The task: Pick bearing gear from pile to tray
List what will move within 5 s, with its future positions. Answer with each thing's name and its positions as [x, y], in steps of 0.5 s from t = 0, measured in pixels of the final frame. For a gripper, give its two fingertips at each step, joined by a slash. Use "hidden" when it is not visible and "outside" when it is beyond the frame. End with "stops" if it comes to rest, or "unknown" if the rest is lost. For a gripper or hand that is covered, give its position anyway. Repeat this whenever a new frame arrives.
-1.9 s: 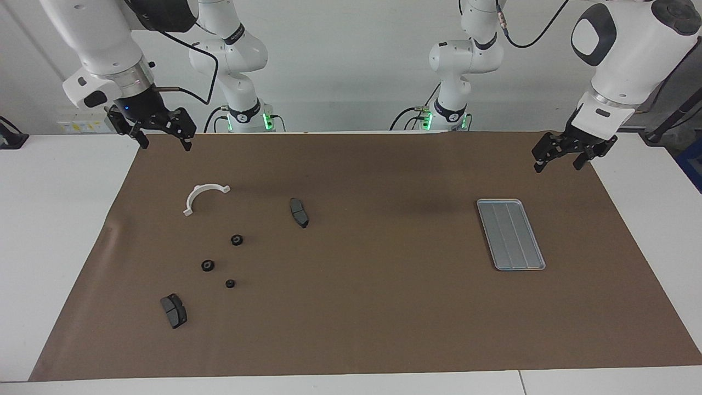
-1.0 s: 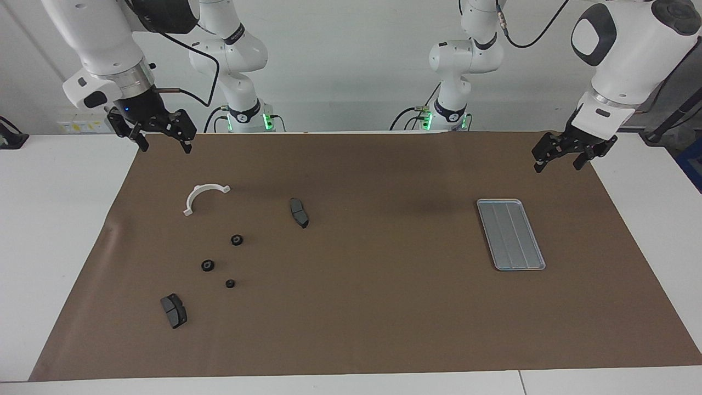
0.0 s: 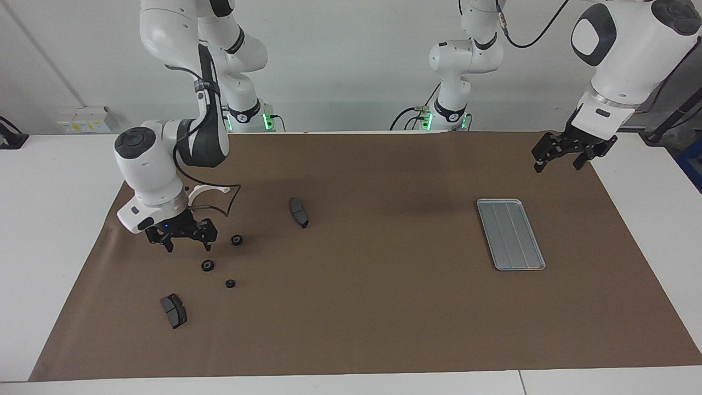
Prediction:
black bearing gear: [207, 266] [207, 266] [207, 266] [207, 266] [207, 266] [207, 266] [207, 266] [207, 266] [211, 257] [221, 244] [269, 234]
robot's right gripper: [172, 248]/[207, 247] [184, 261]/[217, 261] [187, 263]/[220, 263] [194, 265]/[226, 261] [194, 264]/[219, 261] [195, 264]/[216, 261] [196, 264]/[214, 262] [200, 264]/[211, 262] [204, 254]/[216, 253] [231, 236]/[242, 236] [294, 227]/[305, 228]

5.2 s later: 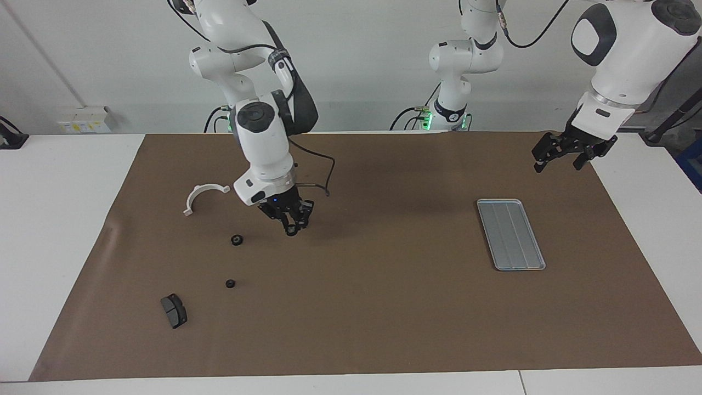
black bearing gear: [291, 230] [353, 229] stops
robot's left gripper: [540, 169]/[577, 166] [540, 169]/[577, 166] [533, 166]/[570, 164] [534, 165]/[571, 163] [486, 175]/[521, 170] [396, 203]/[430, 196] [353, 233]/[385, 228] [349, 247]/[379, 243] [344, 241]/[373, 238] [343, 237]/[371, 235] [344, 235]/[370, 232]
robot's right gripper: [313, 226]/[324, 227] [352, 227]/[362, 229] [352, 230]/[364, 231] [319, 233]/[348, 240] [237, 236]/[270, 239] [210, 243]/[242, 238] [219, 241]/[249, 235] [226, 240]/[246, 237] stops

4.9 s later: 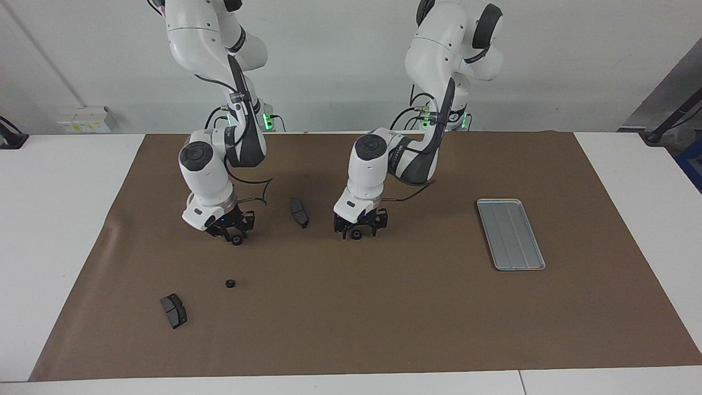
black bearing gear: [356, 234] [356, 234] [356, 234] [356, 234] [356, 234] [353, 235] [353, 235] [366, 242] [462, 259] [509, 259] [508, 252]
black bearing gear: [237, 239] [236, 239] [233, 236] [233, 228] [233, 228] [233, 228] [233, 228] [242, 226] [304, 220] [347, 221] [355, 226]
robot's left gripper: [343, 235]/[370, 233] [345, 236]/[369, 233] [346, 237]/[369, 234] [345, 237]/[366, 235] [343, 235]/[362, 233] [345, 235]/[360, 233] [347, 235]/[358, 234] [378, 251]/[390, 249] [474, 268]/[487, 266] [512, 255]/[524, 255] [498, 249]/[515, 249]
robot's right gripper: [231, 239]/[242, 237] [229, 239]/[240, 238] [228, 229]/[239, 229] [227, 226]/[239, 225] [227, 226]/[239, 225] [227, 226]/[239, 225] [227, 226]/[239, 225] [251, 221]/[263, 221] [316, 215]/[327, 216] [347, 220]/[357, 221] [349, 223]/[364, 226]

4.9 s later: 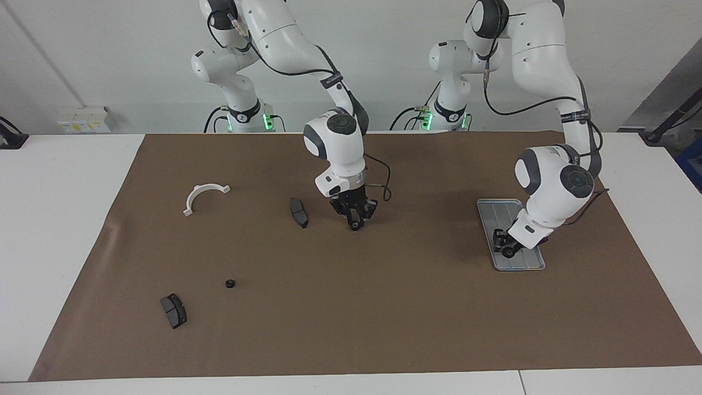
robot's left gripper: [502, 250]/[515, 251] [481, 254]/[500, 254] [395, 244]/[415, 242] [352, 229]/[371, 228] [349, 230]/[367, 230] [348, 230]/[365, 230] [346, 227]/[363, 227] stops
robot's right gripper: [351, 224]/[362, 226] [324, 220]/[353, 226] [250, 237]/[282, 241] [197, 265]/[232, 268] [210, 282]/[244, 281] [212, 280]/[240, 279] [218, 281]/[236, 280] stops

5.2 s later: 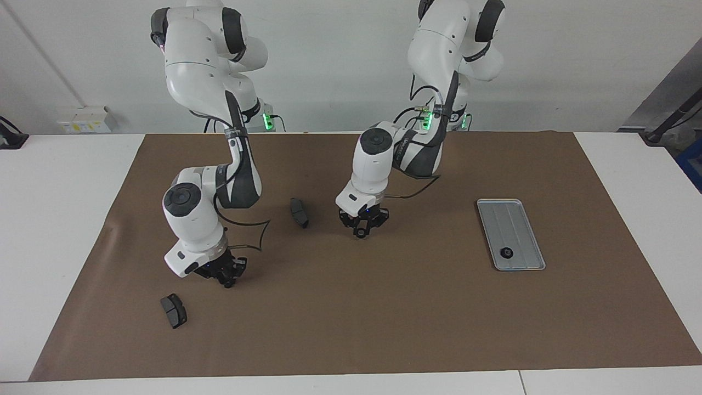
black bearing gear: [361, 233] [434, 255] [459, 248] [512, 231] [506, 228] stops
small black bearing gear: [229, 283] [228, 284] [229, 278] [243, 262] [350, 229] [365, 228] stops
robot's left gripper: [350, 230]/[361, 230] [418, 255]/[430, 254] [493, 240]/[505, 241] [509, 228]/[520, 230] [502, 225]/[515, 227] [492, 226]/[512, 229] [438, 230]/[458, 230] [386, 240]/[404, 239] [356, 236]/[373, 237] [356, 232]/[371, 233] [353, 229]/[368, 230]
robot's right gripper: [222, 282]/[233, 281] [223, 282]/[231, 282] [227, 276]/[235, 277] [268, 243]/[276, 244] [351, 227]/[358, 229] [359, 227]/[367, 228] [341, 225]/[367, 230] [285, 229]/[317, 236] [223, 224]/[258, 229] [173, 189]/[210, 193] [155, 160]/[193, 163]

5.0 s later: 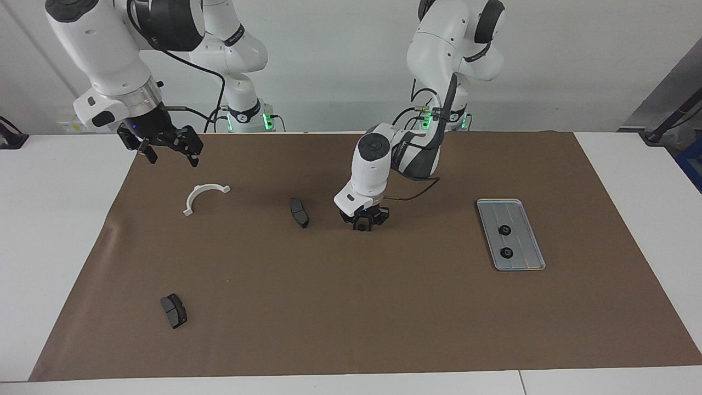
small black bearing gear: [362, 227] [362, 227] [362, 227] [369, 231] [445, 239] [511, 231] [520, 223] stops
robot's left gripper: [353, 228]/[368, 229] [354, 227]/[367, 228] [356, 228]/[364, 228] [359, 229]/[366, 230] [439, 248]/[447, 247] [513, 229]/[522, 230] [520, 222]/[528, 223] [511, 216]/[536, 221] [530, 197]/[561, 204] [545, 155]/[580, 161] [550, 148]/[589, 154]
robot's right gripper: [155, 160]/[194, 163] [143, 158]/[182, 161] [152, 155]/[191, 157] [152, 153]/[192, 155] [150, 152]/[190, 154] [151, 152]/[191, 154] [152, 152]/[191, 154] [150, 147]/[189, 149] stops

